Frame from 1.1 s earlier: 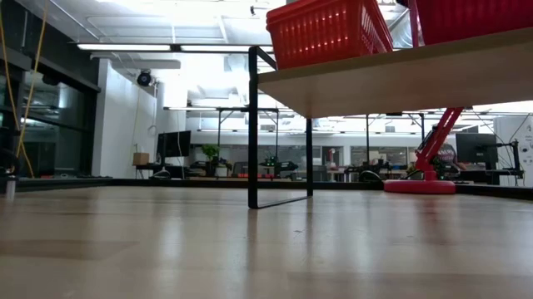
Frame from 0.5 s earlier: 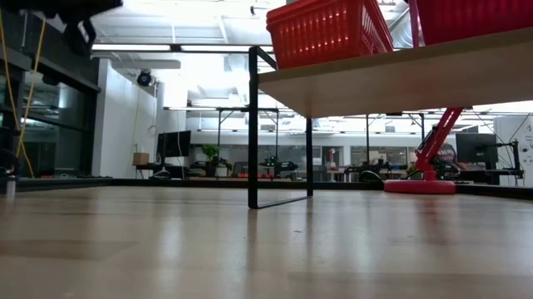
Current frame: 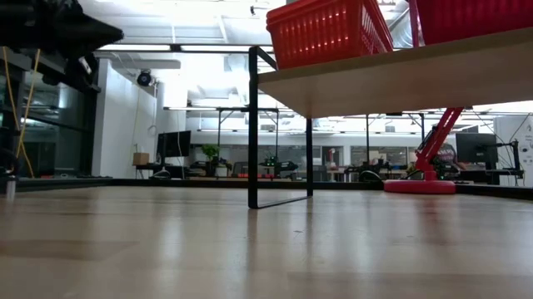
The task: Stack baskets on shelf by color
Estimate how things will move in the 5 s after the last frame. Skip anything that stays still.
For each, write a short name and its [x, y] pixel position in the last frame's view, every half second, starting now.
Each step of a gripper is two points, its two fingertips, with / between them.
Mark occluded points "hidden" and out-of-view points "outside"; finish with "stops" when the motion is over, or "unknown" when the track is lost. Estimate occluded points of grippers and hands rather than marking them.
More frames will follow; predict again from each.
black robot gripper: [124, 35]/[120, 35] [137, 51]/[132, 52] [138, 58]/[134, 59] [139, 65]/[135, 66] [140, 72]/[136, 73] stops

